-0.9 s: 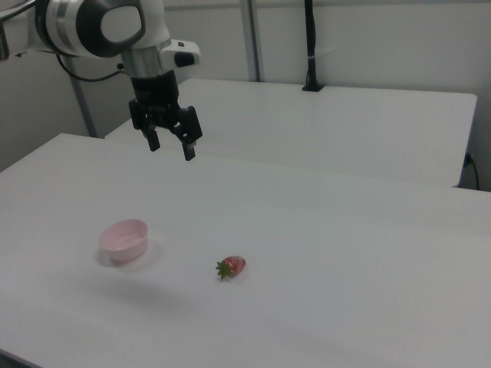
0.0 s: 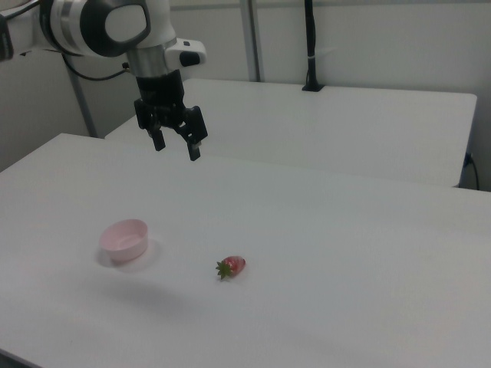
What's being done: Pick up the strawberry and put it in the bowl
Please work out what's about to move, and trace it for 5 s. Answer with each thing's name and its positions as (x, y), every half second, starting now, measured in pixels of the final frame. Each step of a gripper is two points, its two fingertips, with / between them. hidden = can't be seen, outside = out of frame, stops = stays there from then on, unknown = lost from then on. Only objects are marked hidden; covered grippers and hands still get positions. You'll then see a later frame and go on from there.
red strawberry: (231, 267) (231, 267) (231, 267) (231, 267) (231, 267) (230, 267) (227, 253) (223, 238) (218, 222) (144, 220) (120, 229)
gripper: (195, 158)/(163, 149) (197, 159)/(165, 150) (221, 186)/(189, 175) (242, 229)/(210, 218) (243, 255)/(216, 246) (244, 269)/(221, 259) (243, 269)/(227, 262) (242, 267)/(231, 262) (232, 224)/(220, 220) (145, 202)/(134, 200) (131, 228)/(116, 226)

